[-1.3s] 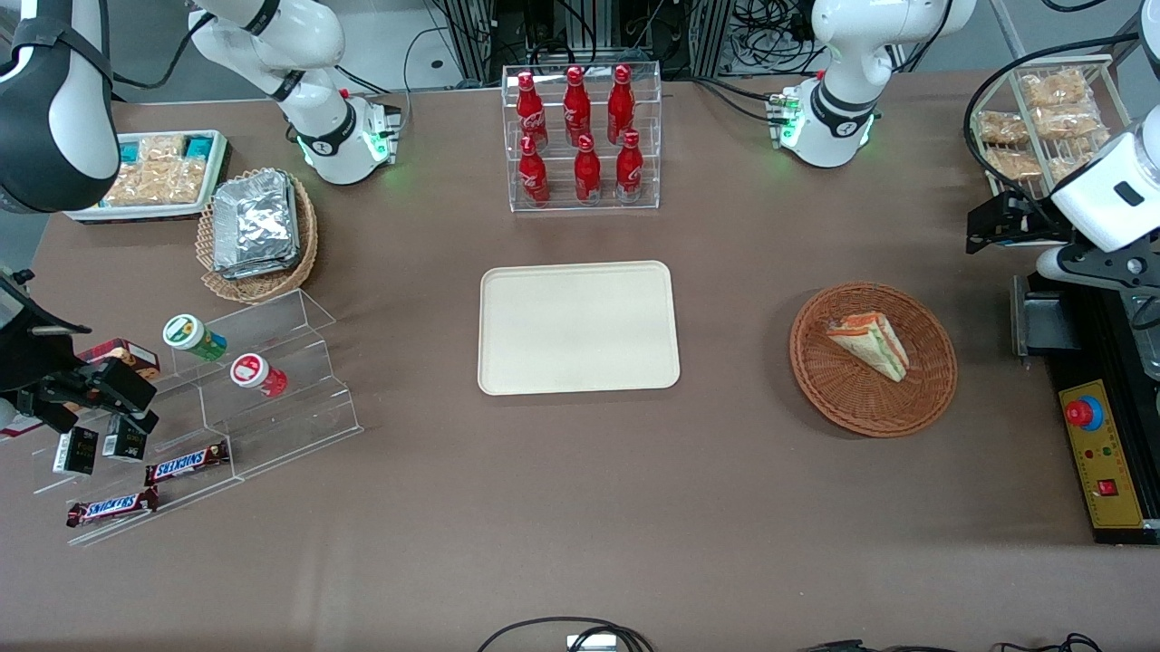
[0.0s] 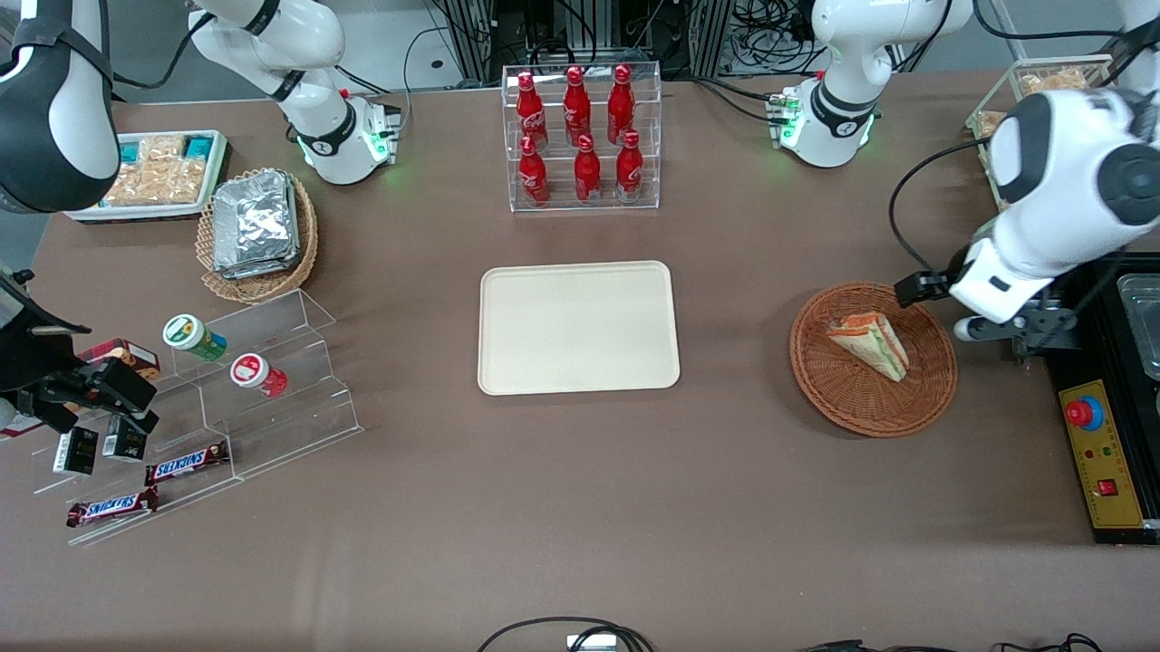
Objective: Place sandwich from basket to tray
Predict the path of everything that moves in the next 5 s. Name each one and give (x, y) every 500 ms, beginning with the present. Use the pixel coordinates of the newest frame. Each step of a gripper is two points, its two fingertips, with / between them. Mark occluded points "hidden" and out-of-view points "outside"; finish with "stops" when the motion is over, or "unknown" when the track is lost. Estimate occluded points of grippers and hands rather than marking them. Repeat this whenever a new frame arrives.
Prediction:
wrapped triangular sandwich: (872, 344) (872, 344) (872, 344) (872, 344) (872, 344) (872, 344) (872, 345) (891, 339) (860, 338) (779, 325) (688, 306)
gripper: (904, 303)/(963, 295) (881, 314)/(929, 294) (871, 331)/(910, 304) (865, 343)/(898, 313) (857, 350)/(887, 319) (853, 349)/(879, 322) (858, 344)/(869, 332) (880, 333)/(888, 326) (864, 328)/(874, 322) (753, 300)/(764, 298) (682, 279)/(693, 280)

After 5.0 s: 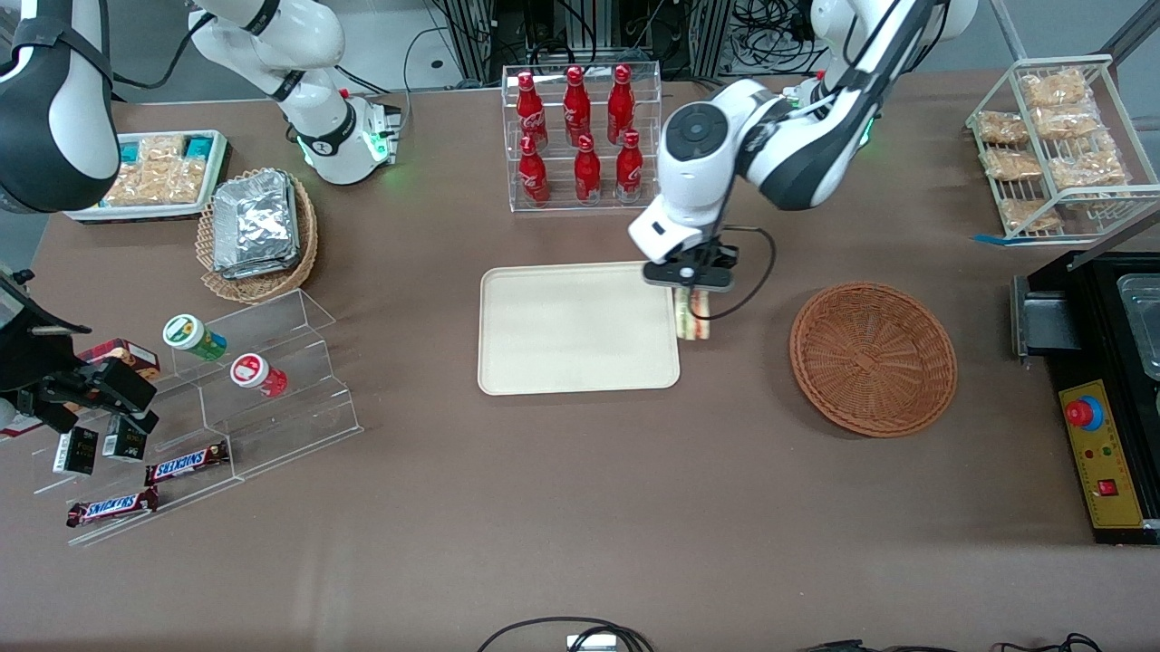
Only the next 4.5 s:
wrapped triangular sandwich: (692, 306) (650, 305) (634, 309) stops
gripper: (687, 279)/(698, 280) (646, 281)/(656, 283) (629, 289)/(638, 291) (625, 295)/(637, 297) (606, 296)/(649, 300) (614, 330)/(663, 325) (674, 355)/(727, 338) (759, 363)/(814, 339) (838, 343)/(901, 322) (925, 306)/(996, 292)

